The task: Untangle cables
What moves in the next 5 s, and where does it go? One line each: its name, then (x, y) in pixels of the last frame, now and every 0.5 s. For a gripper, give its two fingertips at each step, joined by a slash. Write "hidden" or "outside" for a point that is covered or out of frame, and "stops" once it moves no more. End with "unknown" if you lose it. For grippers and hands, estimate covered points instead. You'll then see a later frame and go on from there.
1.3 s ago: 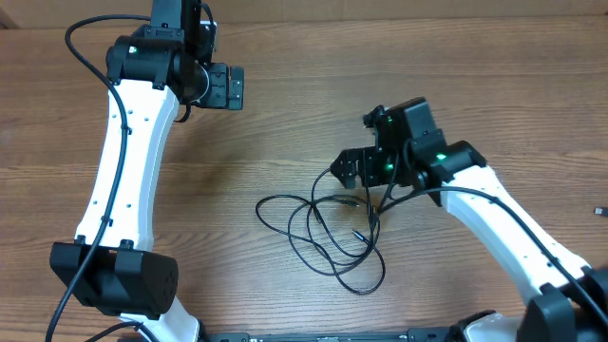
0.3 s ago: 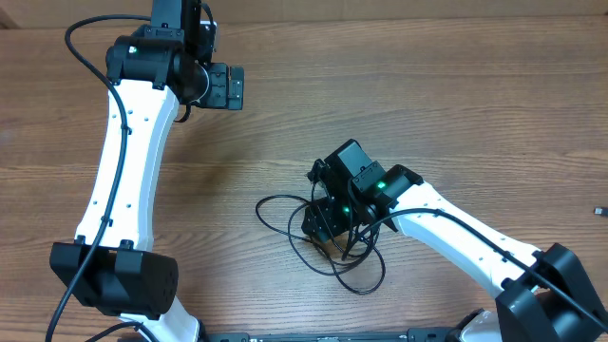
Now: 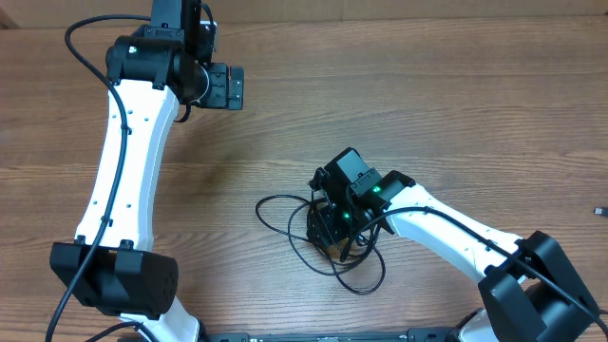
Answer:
short black USB cable: (339, 237) (339, 238) (340, 239) (340, 240) (335, 238) (347, 208) (369, 175) (383, 198) (392, 211) stops
long black cable with silver plugs: (319, 226) (319, 228) (319, 229) (319, 231) (314, 199) (339, 146) (377, 90) (386, 77) (431, 77) (508, 93) (554, 102)
robot's right gripper: (311, 235)/(331, 226) (315, 232)/(326, 228) (316, 234)/(325, 229) (326, 241)/(326, 241) (320, 189)/(320, 189) (350, 102)/(350, 102) (436, 36)/(436, 36) (418, 48)/(418, 48) outside outside outside

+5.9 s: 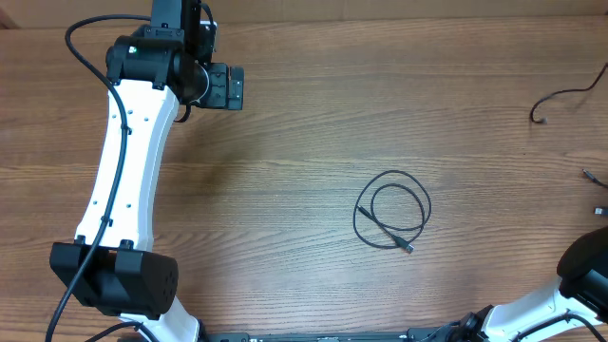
long black cable with silver plugs: (587, 112) (578, 116) (570, 123) (562, 131) stops
robot's right gripper: outside outside outside (555, 84)/(578, 115) (470, 106)/(508, 121) (419, 141)/(458, 135) (400, 182)/(442, 168) (392, 181)/(432, 168) (383, 195)/(419, 180) (379, 189)/(414, 173) (377, 185)/(413, 169)

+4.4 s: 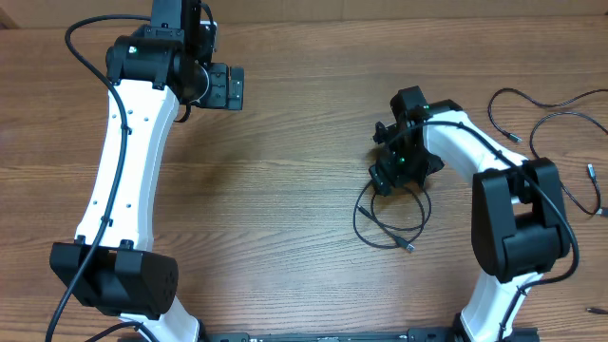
short black USB cable: (392, 211) (392, 212) (392, 214) (392, 216) (390, 212) (385, 191) (390, 174) (393, 168) stops
robot's right gripper: (378, 189)/(414, 174) (378, 186)/(413, 170) (386, 206)/(421, 192) (379, 185)/(416, 170) (376, 175)/(414, 162) (375, 154)/(415, 146) (423, 129)/(463, 134) (464, 135)/(504, 144) (427, 150)/(462, 153) (417, 168)/(451, 166) (416, 174)/(446, 169)

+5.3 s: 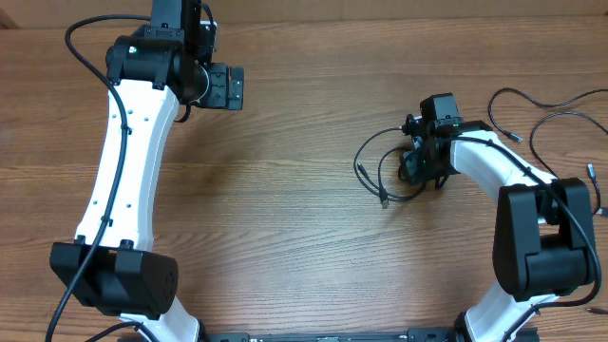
short black USB cable: (392, 168) (390, 167) (420, 162) (476, 164) (512, 170) stops
robot's left gripper: (187, 92)/(238, 93) (187, 92)/(238, 93) (187, 92)/(238, 93) (187, 92)/(238, 93) (187, 92)/(238, 93) (187, 92)/(238, 93) (187, 92)/(238, 93) (187, 92)/(238, 93) (187, 92)/(238, 93) (187, 92)/(238, 93) (202, 67)/(251, 73)
robot's right gripper: (408, 173)/(428, 168) (422, 167)/(422, 167) (451, 157)/(451, 157) (529, 175)/(529, 175) (572, 171)/(572, 171) (566, 133)/(606, 168) (483, 106)/(533, 123) (437, 115)/(487, 121) stops

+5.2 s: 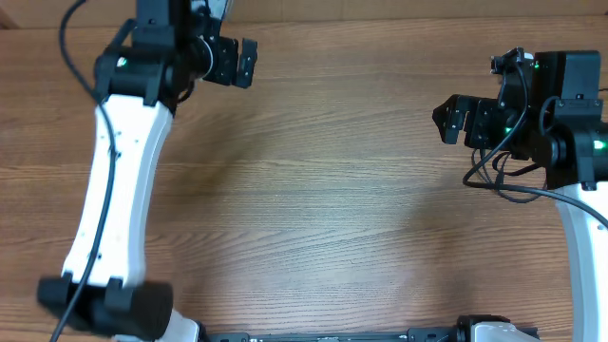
robot's left gripper: (203, 41)/(255, 53) (178, 35)/(241, 56) (156, 115)/(220, 128) (136, 178)/(191, 173) (147, 206)/(194, 195) (153, 204)/(202, 197) stops
robot's right gripper: (437, 115)/(487, 121) (437, 115)/(487, 121) (437, 115)/(487, 121) (437, 115)/(487, 121) (437, 115)/(487, 121) (437, 115)/(487, 121) (437, 115)/(487, 121) (437, 115)/(487, 121) (437, 115)/(487, 121) (438, 91)/(488, 93) (420, 123)/(467, 109)

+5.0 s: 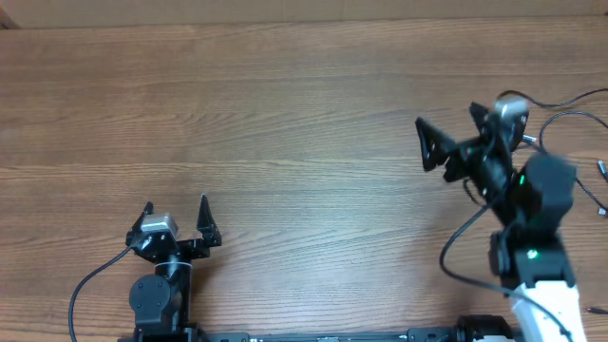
robot's right gripper: (420, 123)/(467, 109) (413, 172)/(456, 154) (416, 178)/(460, 161) (416, 191)/(459, 181) (415, 203)/(462, 186) (416, 203)/(464, 186) (423, 198)/(472, 186) stops

